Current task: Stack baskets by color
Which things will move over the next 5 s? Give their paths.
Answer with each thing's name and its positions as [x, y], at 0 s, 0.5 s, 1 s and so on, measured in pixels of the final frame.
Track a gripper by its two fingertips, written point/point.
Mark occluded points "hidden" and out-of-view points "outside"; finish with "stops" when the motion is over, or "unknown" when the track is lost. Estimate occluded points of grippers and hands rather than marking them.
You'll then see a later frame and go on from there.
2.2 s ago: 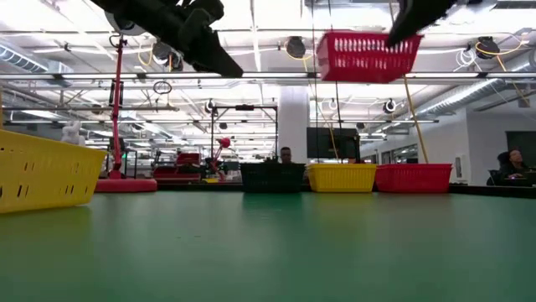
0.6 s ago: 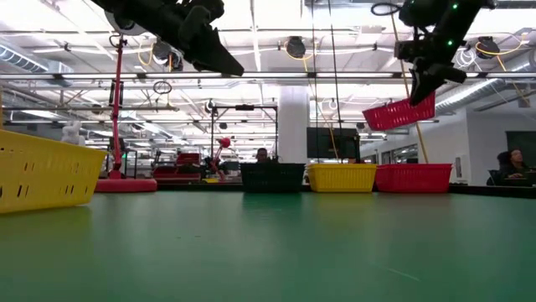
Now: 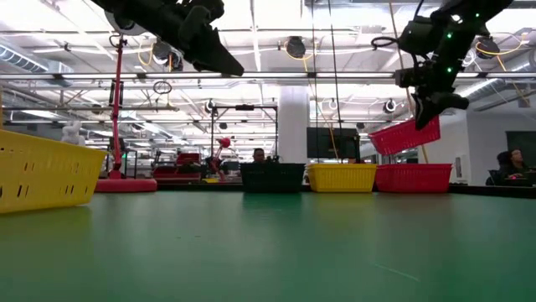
red plastic basket: [406, 136] [410, 145] [410, 150] [412, 158] [414, 175] stops
robot's left gripper: [243, 72]/[243, 71] [246, 66]/[247, 64] [246, 66]/[247, 64] [246, 66]/[247, 64] [246, 66]/[247, 64] [247, 65]/[247, 63] [247, 64]/[247, 62] [247, 64]/[247, 62] [247, 64]/[247, 62] [219, 48]/[218, 46] [133, 37]/[116, 30]
robot's right gripper: [417, 123]/[417, 123] [422, 132]/[422, 132] [422, 133]/[421, 132] [423, 140]/[422, 139] [425, 141]/[422, 138] [416, 137]/[414, 135] [427, 162]/[427, 162] [430, 167]/[430, 167] [426, 163]/[426, 163] [393, 118]/[393, 118] [368, 21]/[368, 21]

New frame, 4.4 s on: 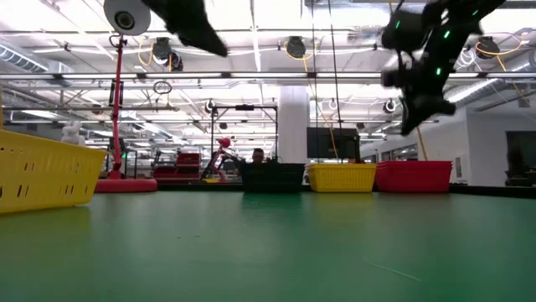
yellow plastic basket: [44, 172] [44, 172] [44, 172] [45, 172] [52, 171] [56, 171] [58, 170] [70, 162] [81, 154] [104, 169] [110, 170]
robot's left gripper: [230, 54]/[229, 52] [157, 31]/[147, 25] [52, 75]/[4, 73] outside outside [5, 130]/outside outside [13, 144]/[12, 145] [61, 147]/[27, 153] [70, 128]/[32, 133] [60, 153]/[22, 159]
robot's right gripper: [404, 132]/[404, 132] [365, 36]/[365, 36] [390, 13]/[390, 13] [390, 9]/[390, 9] stops

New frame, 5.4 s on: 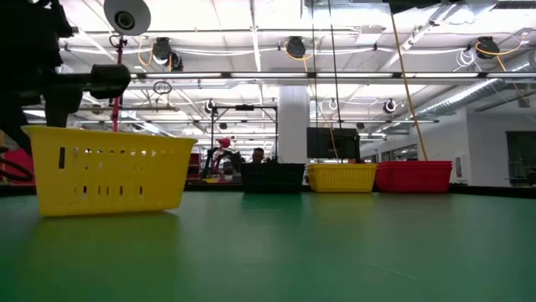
yellow plastic basket: [110, 170] [207, 89] [256, 73] [302, 78] [316, 84] [312, 91] [317, 86] [322, 84] [327, 92] [332, 100] [341, 83]
robot's left gripper: [57, 169]/[43, 172] [148, 109]/[147, 109] [228, 77]/[227, 78] [278, 88]/[278, 89] [288, 90]/[288, 91] [288, 90]/[288, 91] [300, 79]/[300, 80] [305, 77]/[305, 77] [309, 68]/[308, 72] [269, 30]/[271, 33] [227, 57]/[228, 59]
robot's right gripper: outside outside [324, 3]/[324, 3] [330, 30]/[330, 30] [340, 67]/[341, 61] [341, 79]/[341, 75] [343, 82]/[343, 81] [342, 81]/[342, 80] [344, 82]/[344, 82] [354, 92]/[354, 92] [364, 75]/[364, 75]

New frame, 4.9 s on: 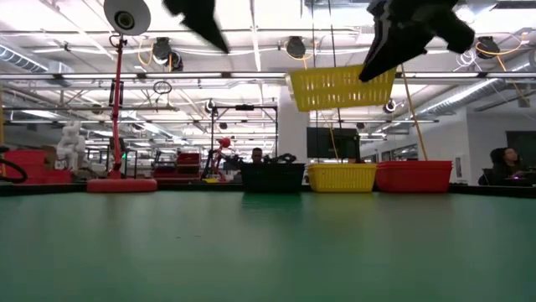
yellow plastic basket: [342, 87] [335, 54] [329, 46] [329, 81] [329, 117] [333, 133] [338, 150] [338, 150] [340, 154] [341, 161] [341, 169]
robot's left gripper: [229, 49]/[230, 50] [225, 43]/[227, 44] [233, 36]/[236, 36] [224, 43]/[226, 41] [223, 47]/[225, 45] [222, 49]/[223, 47] [223, 48]/[224, 46] stops
robot's right gripper: [363, 81]/[363, 81] [355, 48]/[355, 48] [346, 39]/[346, 39] [344, 74]/[344, 74] [344, 109]/[344, 109] [348, 123]/[348, 123] [355, 142]/[355, 142] [354, 141]/[354, 141] [358, 146]/[358, 146] stops

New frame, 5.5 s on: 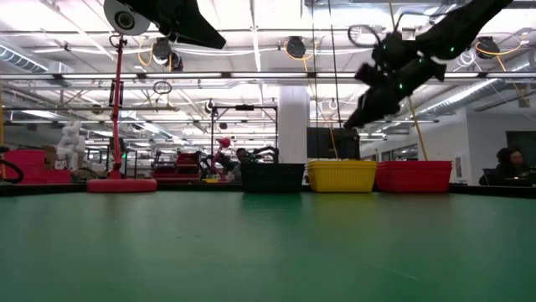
robot's left gripper: [224, 45]/[226, 43] [225, 43]/[227, 41] [232, 28]/[233, 26] [230, 21]/[230, 21] [216, 36]/[215, 36] [192, 49]/[191, 49] [182, 61]/[182, 61] [160, 84]/[160, 84] [146, 76]/[146, 76] [142, 77]/[142, 77] [136, 82]/[136, 82]
robot's right gripper: [349, 126]/[347, 125] [342, 62]/[340, 64] [374, 45]/[374, 45] [403, 59]/[403, 59] [415, 73]/[415, 73] [421, 93]/[421, 93] [419, 89]/[419, 89] [420, 78]/[420, 78] [425, 77]/[425, 77] [432, 67]/[432, 67] [433, 74]/[433, 74]

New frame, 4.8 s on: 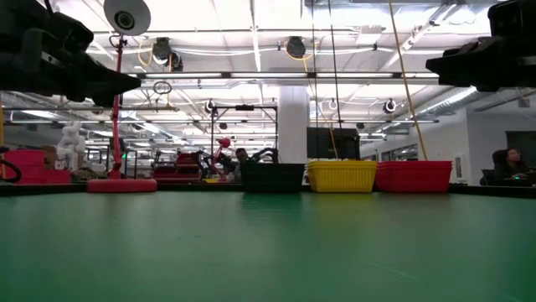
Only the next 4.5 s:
robot's left gripper: [139, 82]/[139, 82] [129, 78]/[129, 78] stops
robot's right gripper: [433, 76]/[433, 76] [431, 54]/[431, 54] stops

